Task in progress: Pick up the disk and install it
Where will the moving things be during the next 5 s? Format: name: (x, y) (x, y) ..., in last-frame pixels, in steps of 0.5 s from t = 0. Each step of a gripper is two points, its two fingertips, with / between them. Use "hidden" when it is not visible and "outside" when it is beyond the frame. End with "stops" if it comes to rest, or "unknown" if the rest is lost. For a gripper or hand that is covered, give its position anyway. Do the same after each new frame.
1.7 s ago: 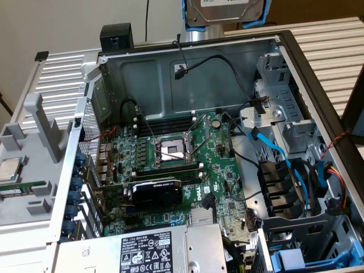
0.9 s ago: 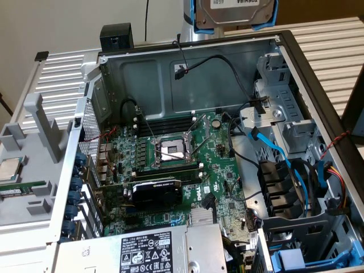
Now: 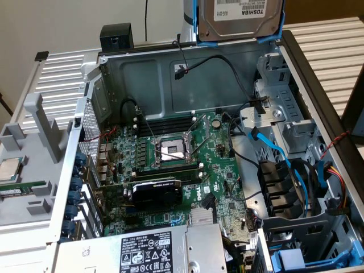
hard disk in blue caddy: (242, 0) (246, 5) (252, 9) (260, 9) (267, 10) (269, 10) (271, 10) (275, 10) (280, 10) (284, 12) (289, 18)

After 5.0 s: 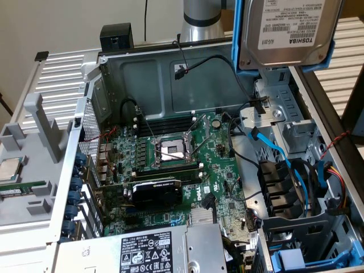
hard disk in blue caddy: (289, 18) (296, 25) (303, 32) (310, 38) (318, 44) (325, 51) (332, 57) (335, 59) (337, 61) (338, 63) (339, 64)

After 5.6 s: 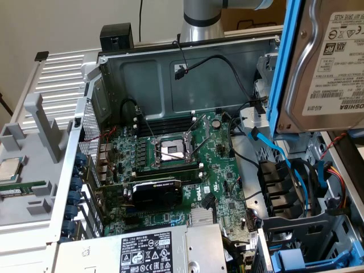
hard disk in blue caddy: (341, 65) (343, 67) (344, 68) (350, 71) (356, 75) (362, 79) (363, 80) (363, 82) (363, 83) (363, 87) (363, 90)

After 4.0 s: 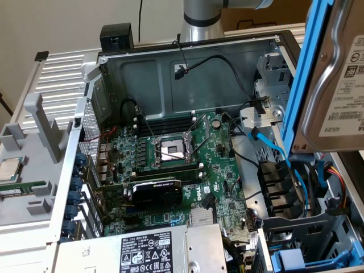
hard disk in blue caddy: (363, 83) (363, 87) (363, 90) (363, 94) (363, 107) (363, 121) (363, 133) (363, 143) (363, 150) (363, 154) (363, 157)

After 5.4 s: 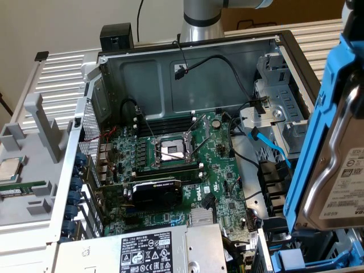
hard disk in blue caddy: (363, 163) (363, 164) (363, 167) (362, 169) (361, 172) (360, 174) (359, 176) (359, 177) (358, 177) (357, 178) (354, 178)
black robot gripper: (363, 117)/(355, 105) (363, 120)/(355, 108) (363, 124)/(354, 112) (362, 130)/(352, 118) (360, 136)/(350, 124) (358, 142)/(348, 130) (357, 146)/(347, 133) (356, 147)/(346, 135) (356, 148)/(345, 136) (353, 150)/(343, 137) (349, 152)/(340, 139)

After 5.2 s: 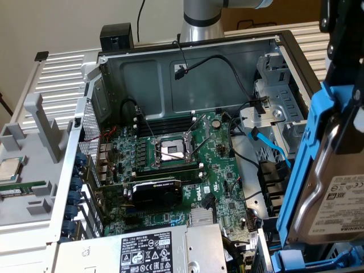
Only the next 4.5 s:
hard disk in blue caddy: (353, 179) (350, 177) (348, 177) (347, 177) (345, 178) (344, 178) (343, 176) (341, 174) (341, 172) (340, 171)
black robot gripper: (348, 152)/(338, 140) (344, 152)/(335, 139) (341, 152)/(332, 140) (339, 153)/(330, 140) (337, 155)/(328, 143) (335, 156)/(326, 143) (333, 155)/(324, 142) (332, 154)/(323, 141) (331, 152)/(322, 140) (330, 151)/(321, 139)

